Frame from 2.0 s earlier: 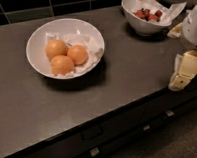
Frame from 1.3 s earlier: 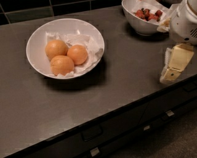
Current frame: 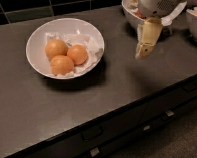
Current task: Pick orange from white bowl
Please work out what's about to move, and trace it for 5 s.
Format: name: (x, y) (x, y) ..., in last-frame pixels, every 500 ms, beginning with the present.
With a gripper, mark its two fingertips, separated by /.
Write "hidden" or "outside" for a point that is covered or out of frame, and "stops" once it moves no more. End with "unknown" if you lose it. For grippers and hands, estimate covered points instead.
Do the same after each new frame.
robot gripper: (139, 57)/(129, 6) (123, 50)/(108, 1) (114, 49)/(98, 2) (108, 49)/(92, 5) (98, 50)/(83, 11) (89, 52)/(74, 17) (84, 51)/(68, 17) (83, 50)/(67, 16) (82, 48)/(66, 14) (81, 45)/(65, 11) (81, 41)/(64, 8)

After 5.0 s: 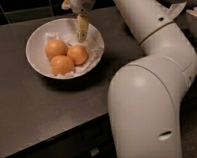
robot gripper: (81, 41)/(64, 8) (79, 44)/(63, 11) (78, 46)/(62, 14) (77, 49)/(65, 22) (78, 51)/(68, 28) (77, 52)/(69, 31) (77, 53)/(69, 32) (76, 54)/(67, 35) (75, 55)/(66, 37) (76, 56)/(68, 40) (77, 57)/(70, 42)

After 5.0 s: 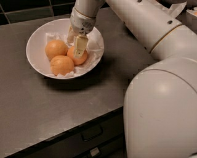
small orange: (77, 55) (77, 55) (77, 55) (77, 55) (77, 55) (77, 55) (77, 55) (77, 55) (77, 55) (77, 54) (75, 49)
robot gripper: (77, 57)/(70, 42) (78, 59)/(70, 43) (79, 59)/(72, 44) (80, 60)/(73, 45) (81, 60)/(75, 46) (80, 63)/(75, 47) (80, 64)/(75, 48) (80, 65)/(74, 49) (80, 65)/(74, 49) (80, 64)/(74, 48) (79, 60)/(73, 44)

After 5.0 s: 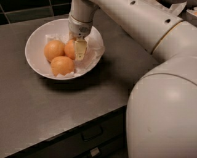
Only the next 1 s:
small orange: (75, 49) (73, 44) (73, 39)
robot gripper: (79, 60)/(73, 44) (77, 56)/(70, 37) (77, 52)/(70, 32)

